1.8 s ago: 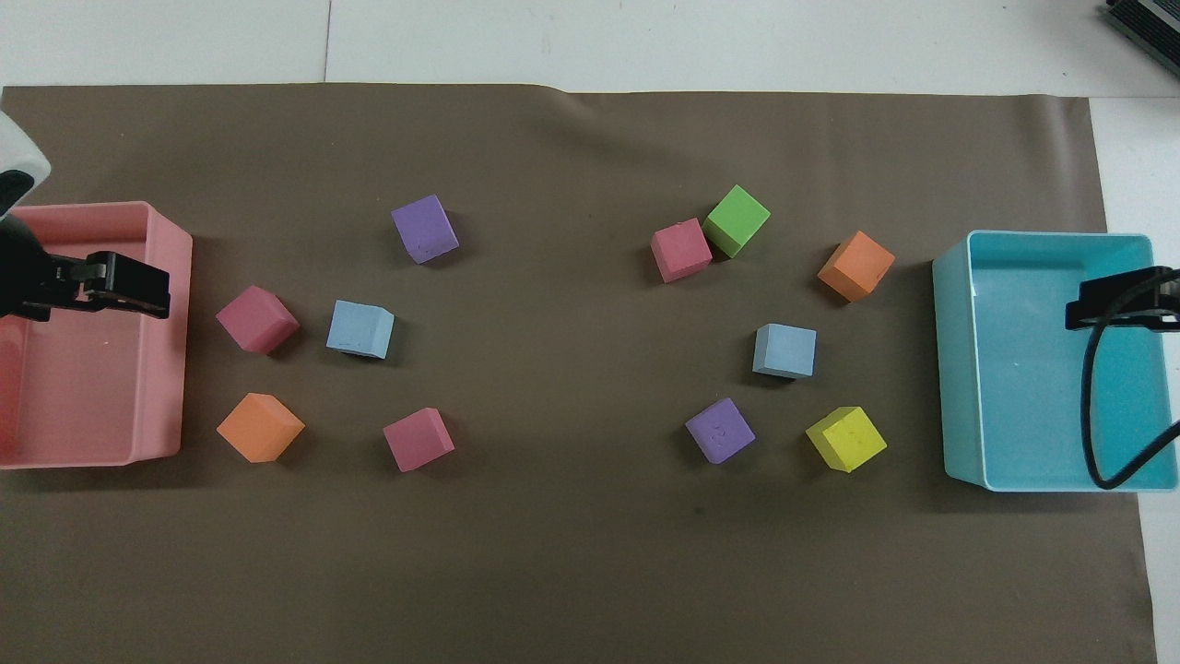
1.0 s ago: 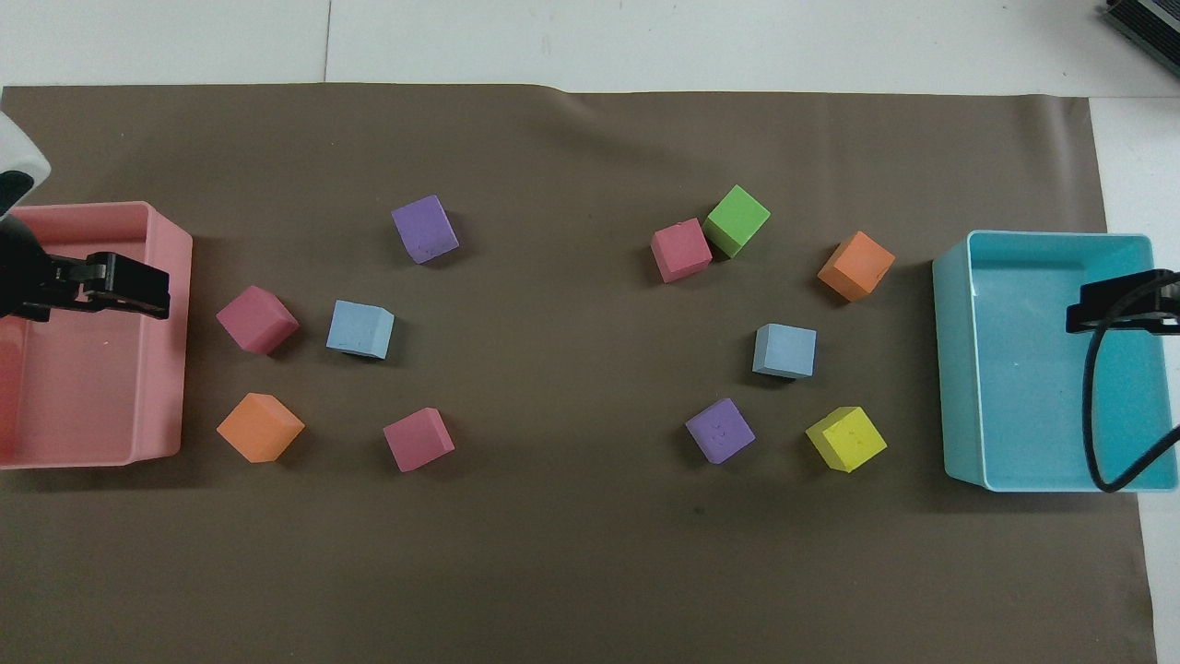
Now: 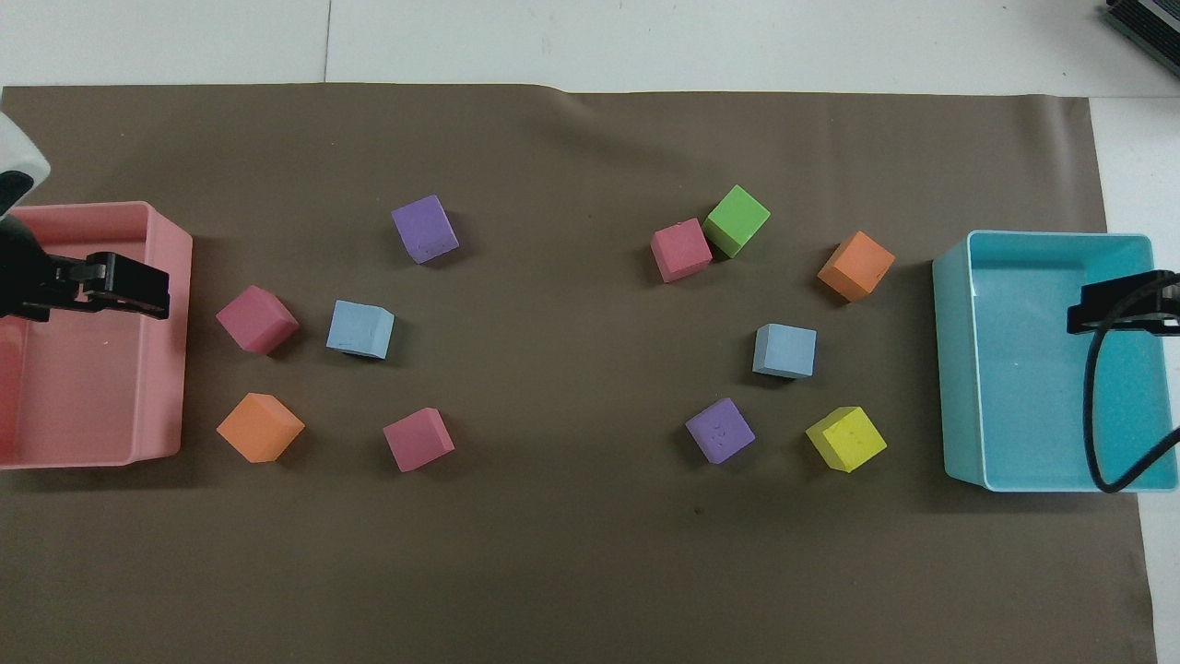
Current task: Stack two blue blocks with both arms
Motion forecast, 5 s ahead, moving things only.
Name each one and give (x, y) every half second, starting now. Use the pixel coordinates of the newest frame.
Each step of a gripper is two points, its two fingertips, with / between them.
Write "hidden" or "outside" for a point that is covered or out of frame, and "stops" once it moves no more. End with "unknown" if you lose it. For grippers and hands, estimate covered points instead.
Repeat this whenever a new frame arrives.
robot's right gripper: outside/(1079, 320) outside/(1078, 321) outside/(1077, 322) outside/(1076, 323) (1135, 334)/(1028, 323) (977, 325)/(885, 320) (880, 331)/(801, 323) (849, 346)/(779, 337) (827, 349)/(761, 342) (823, 354)/(760, 348) (807, 353)/(766, 348)

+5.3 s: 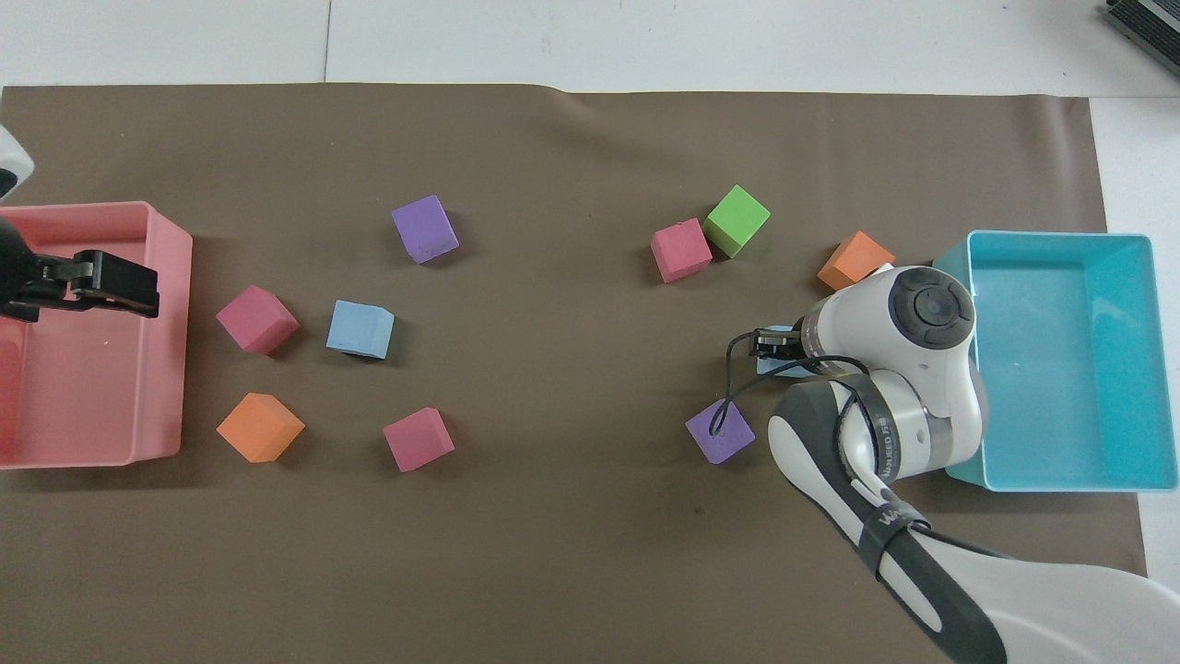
light blue block: (784, 350) (776, 334) (708, 323) (623, 332) hidden hidden hidden hidden hidden (568, 356) (568, 356)
robot's left gripper: (144, 304)/(29, 309) (144, 304)/(29, 309) (144, 304)/(29, 309) (144, 304)/(29, 309) (144, 304)/(29, 309) (144, 304)/(29, 309) (147, 304)/(33, 309) (177, 311)/(64, 313) (291, 333)/(198, 328) (333, 352)/(251, 348) (381, 343)/(308, 337)
robot's right gripper: (806, 352)/(765, 348) (800, 331)/(758, 332) (733, 318)/(687, 320) (646, 330)/(602, 332) (583, 345)/(541, 347) (578, 348)/(537, 347) (583, 351)/(543, 350) (587, 355)/(547, 355) (597, 344)/(530, 345) (626, 314)/(553, 312) (648, 313)/(602, 319)

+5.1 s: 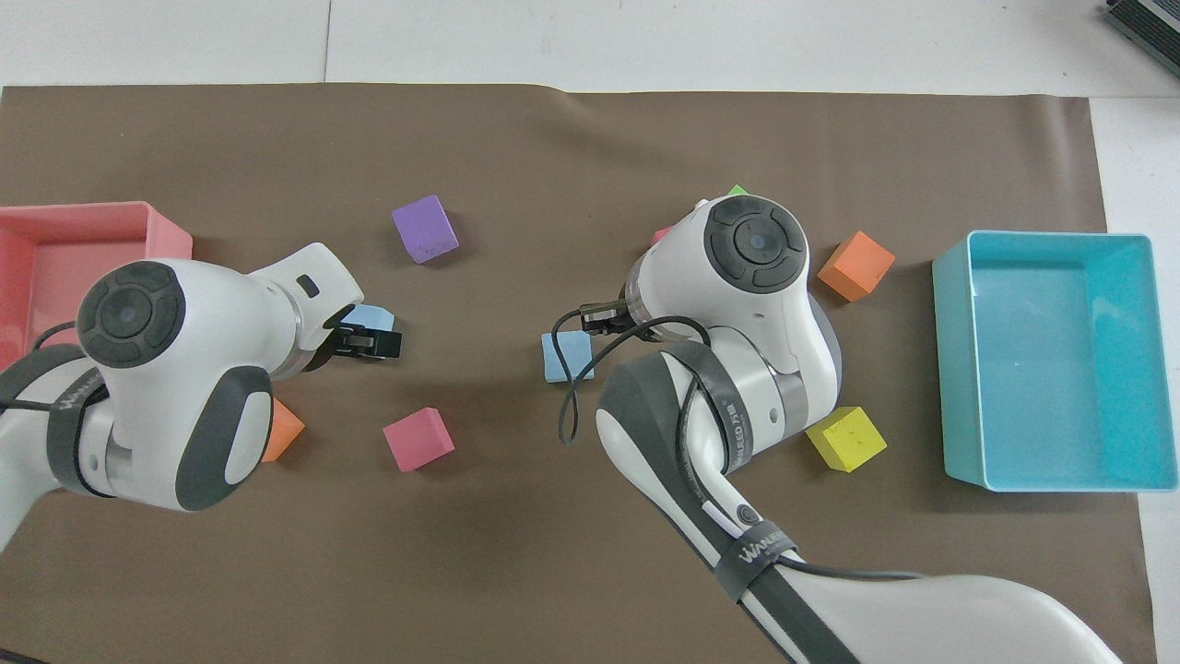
light blue block: (360, 330) (360, 330) (360, 330) (360, 330) (360, 330) (360, 330) (360, 330) (362, 326) (372, 315) (425, 319) (475, 330)
robot's left gripper: (383, 341)/(311, 334) (383, 330)/(313, 322) (380, 321)/(313, 315) (384, 323)/(318, 316) (385, 325)/(319, 318) (390, 327)/(326, 320) (387, 326)/(334, 319) (383, 321)/(340, 317) (387, 303)/(344, 303) (440, 307)/(395, 312) (491, 320)/(446, 330)
robot's right gripper: (643, 319)/(607, 323) (631, 344)/(631, 344) (630, 359)/(629, 359) (619, 353)/(619, 353) stops

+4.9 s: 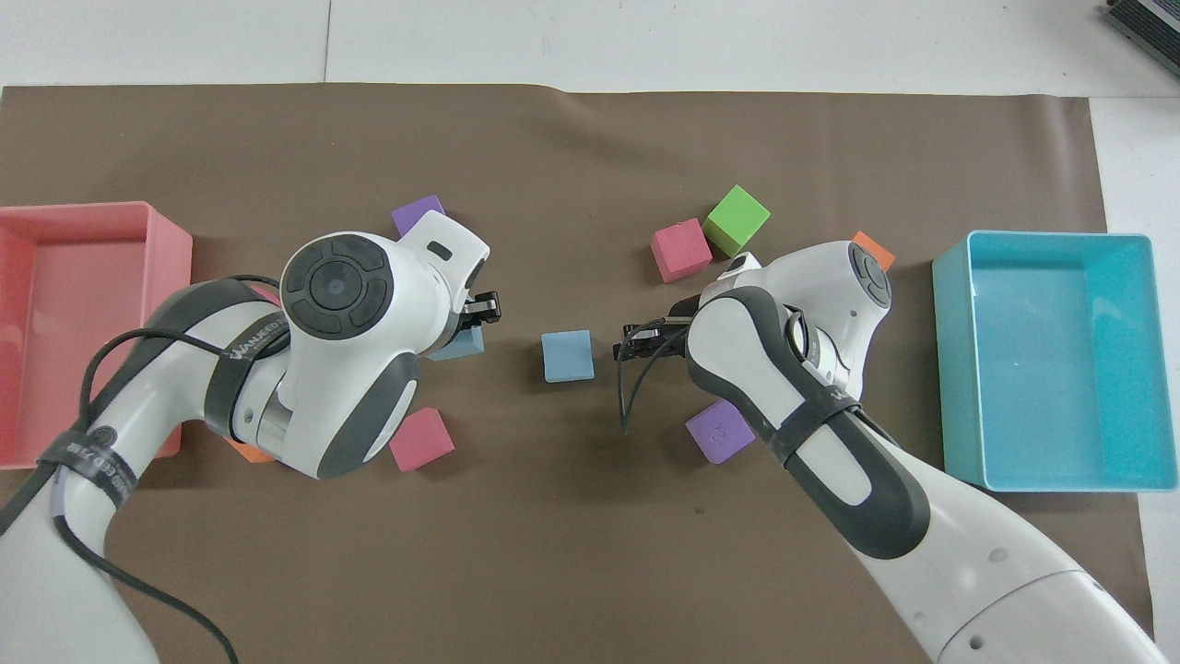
light blue block: (454, 328) (527, 336) (563, 349) (571, 359) (572, 357) (569, 350) (565, 345) (563, 344) (564, 345) (566, 349) hidden
robot's left gripper: (471, 314)/(426, 323) (538, 320)/(492, 329) (580, 339)/(534, 348) (591, 349)/(547, 358) (590, 347)/(547, 356) (589, 335)/(546, 343) (584, 325)/(540, 332) (583, 330)/(540, 336) (583, 333)/(540, 339) stops

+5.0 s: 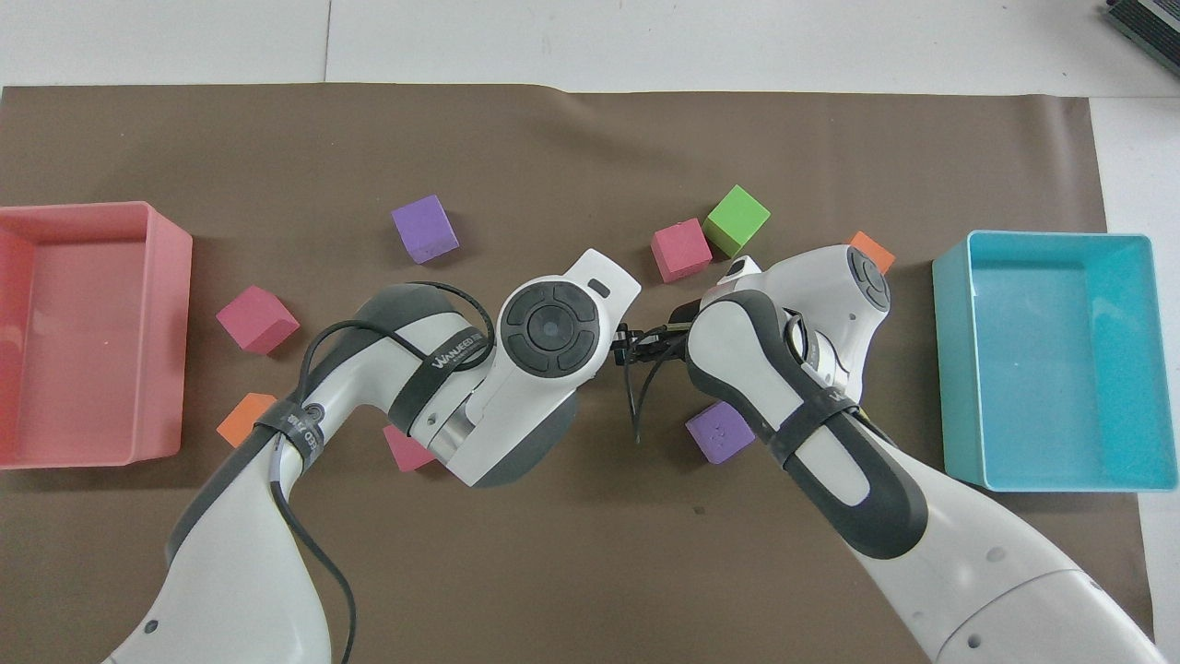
robot's left gripper: (587, 339)/(544, 345) (589, 341)/(546, 347) (589, 341)/(546, 347) (589, 341)/(545, 347) (587, 341)/(545, 347) (592, 340)/(540, 347) (594, 340)/(537, 347) (598, 339)/(534, 348) (599, 336)/(533, 345) (599, 330)/(531, 340) (534, 294)/(458, 306)

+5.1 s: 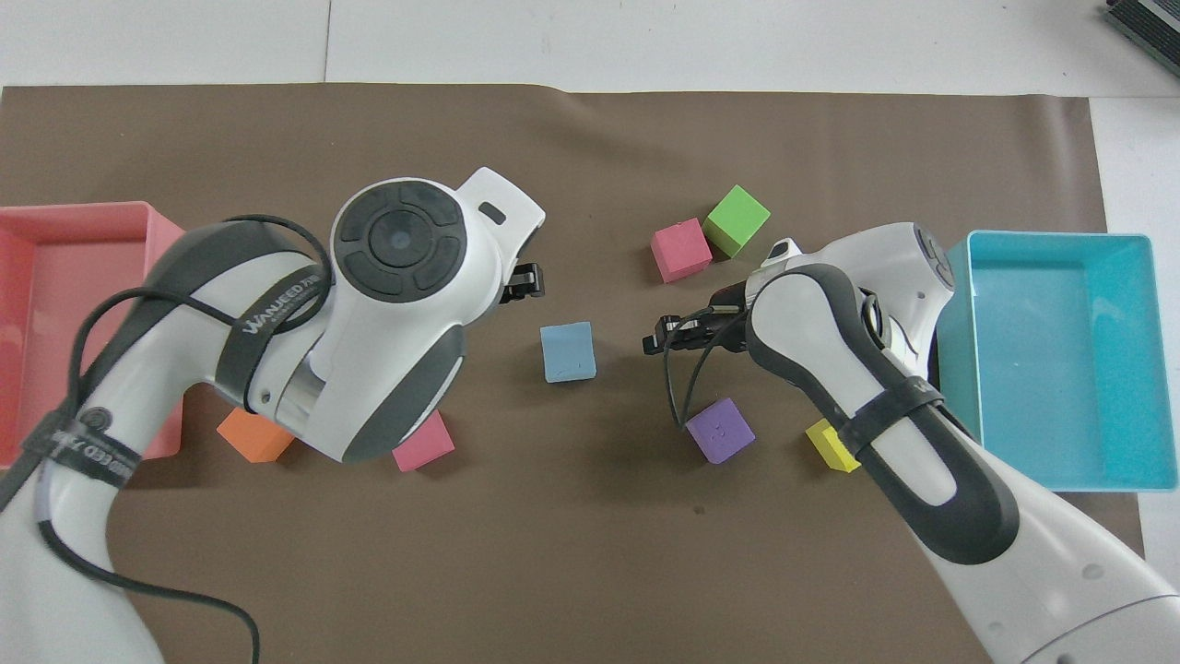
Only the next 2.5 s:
robot's left gripper: (511, 287)/(433, 298) (348, 276)/(255, 277) (226, 290)/(120, 302) (169, 307)/(60, 316) (165, 315)/(54, 324) (162, 322)/(49, 331)
robot's right gripper: (648, 346)/(647, 346) (749, 329)/(713, 333) (877, 282)/(813, 292) (988, 265)/(903, 274) (1123, 291)/(1025, 288) outside/(1098, 333)

